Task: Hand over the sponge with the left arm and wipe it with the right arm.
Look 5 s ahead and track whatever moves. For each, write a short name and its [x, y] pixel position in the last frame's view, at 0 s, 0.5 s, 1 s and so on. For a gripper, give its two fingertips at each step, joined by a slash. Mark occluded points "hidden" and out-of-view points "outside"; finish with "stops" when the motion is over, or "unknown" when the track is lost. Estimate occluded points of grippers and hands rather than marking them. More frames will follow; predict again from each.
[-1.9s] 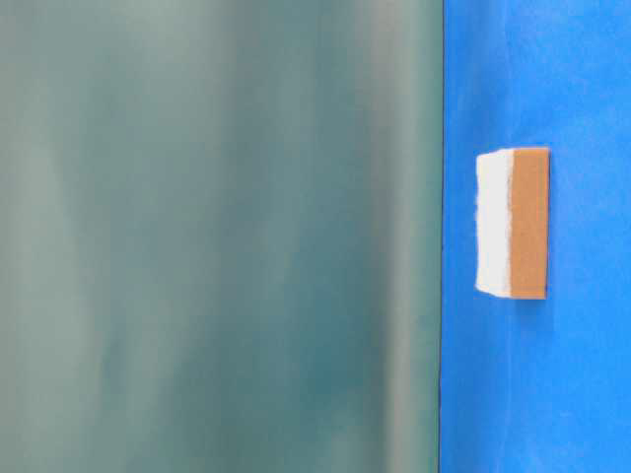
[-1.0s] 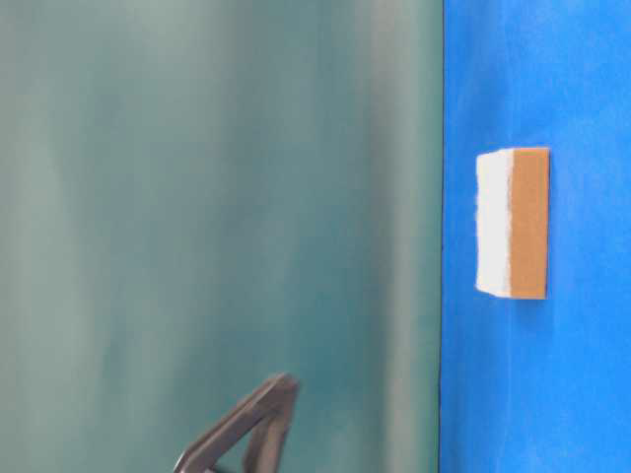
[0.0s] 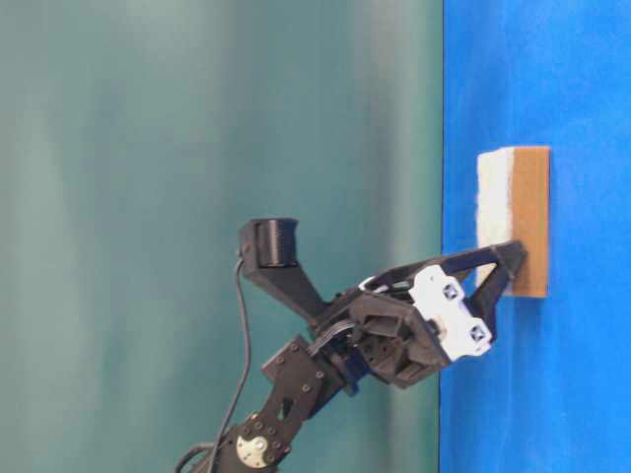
white and orange sponge: [514, 222] [513, 222] [498, 219] [461, 209] [433, 203] [442, 210] [451, 217] [478, 216] [528, 201] [579, 186] [571, 183]
left gripper: [524, 248]/[511, 248] [523, 251]/[514, 250] [507, 250]/[501, 249] [468, 244]/[464, 244] [437, 241]/[435, 241] [441, 247]/[439, 246] [445, 253]/[442, 251] [410, 280]/[408, 280] [321, 337]/[324, 342] [232, 394]/[239, 403] [211, 413]/[219, 421]
right gripper: outside outside outside outside [295, 81]/[304, 75] [357, 127]/[362, 123] [420, 173]/[420, 171] [477, 193]/[473, 193] [526, 178]/[521, 177] [576, 162]/[568, 162] [570, 160]/[563, 160]

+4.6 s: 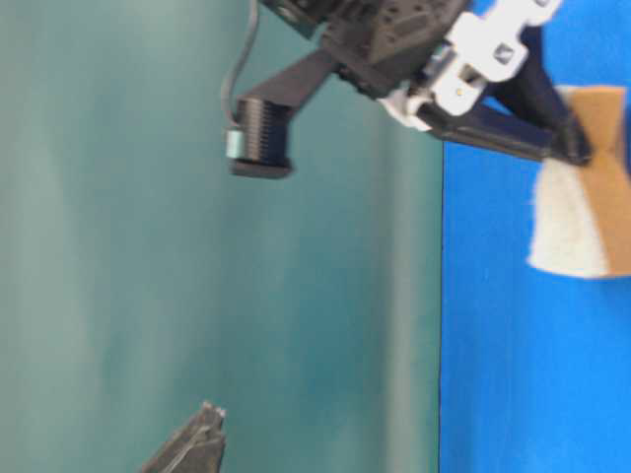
white and orange sponge: [590, 183] [566, 183] [542, 183] [603, 197] [608, 182] [535, 168] [606, 189] hidden [568, 177] stops
left gripper: [214, 406]/[222, 416] [210, 414]/[218, 423] [207, 422]/[214, 430] [205, 426]/[212, 433] [205, 426]/[212, 433] [205, 426]/[212, 433] [205, 426]/[212, 433] [205, 426]/[212, 433] stops
right gripper: [586, 159]/[578, 159] [566, 161]/[559, 160] [547, 163]/[541, 162] [607, 153]/[606, 154] [612, 154]/[604, 154] [538, 150]/[533, 150] [629, 154]/[621, 154] [629, 134]/[629, 136] [567, 159]/[561, 158] [573, 159]/[566, 158] [593, 163]/[556, 163]

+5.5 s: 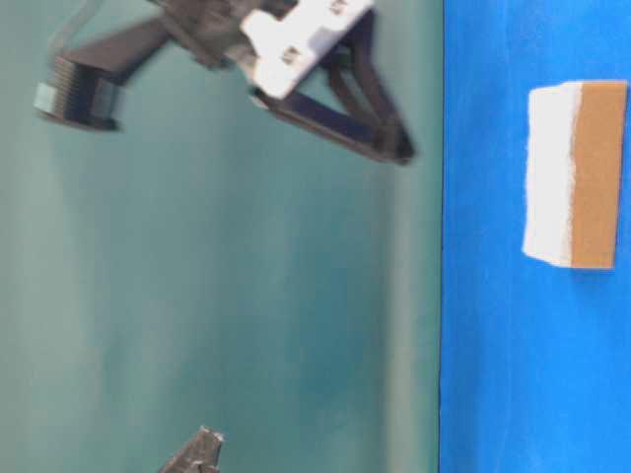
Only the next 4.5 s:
left gripper: [211, 430]/[219, 437] [211, 430]/[219, 437] [195, 455]/[203, 462] outside outside outside outside outside outside outside
right gripper: [409, 160]/[405, 160] [339, 156]/[344, 151] [277, 107]/[286, 99] [209, 2]/[214, 0] outside outside outside outside outside outside

